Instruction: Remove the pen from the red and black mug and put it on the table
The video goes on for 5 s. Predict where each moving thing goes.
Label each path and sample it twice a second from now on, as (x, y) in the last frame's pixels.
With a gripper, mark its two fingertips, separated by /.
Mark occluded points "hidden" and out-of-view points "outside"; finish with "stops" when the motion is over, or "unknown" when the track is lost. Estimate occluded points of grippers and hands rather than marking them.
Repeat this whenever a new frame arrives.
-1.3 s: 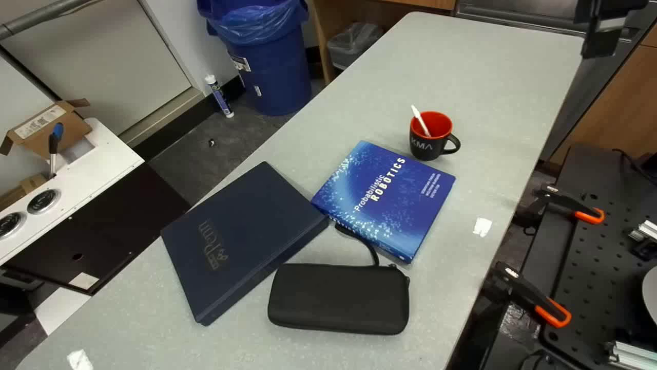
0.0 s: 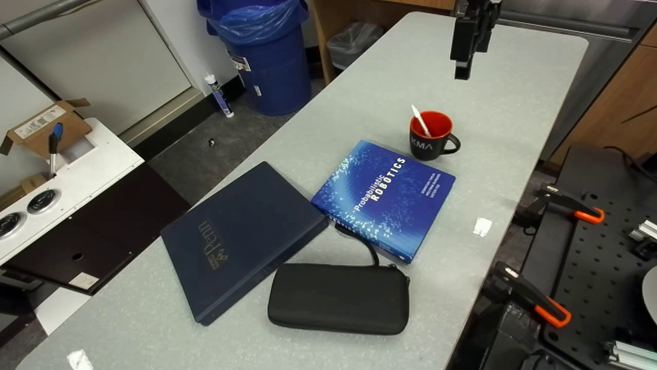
white pen: (423, 125) (423, 125) (423, 125) (423, 125) (423, 125) (425, 125) (433, 124) (429, 87) (416, 77) (392, 106) (390, 116)
gripper: (480, 51)/(463, 76) (475, 52)/(457, 77) (458, 73)/(439, 98) (435, 89)/(415, 112) (424, 99)/(405, 119) (421, 108)/(414, 115) (426, 107)/(423, 110) (432, 52)/(428, 55) (410, 57)/(406, 60) (389, 90)/(385, 92) (386, 103)/(382, 105)

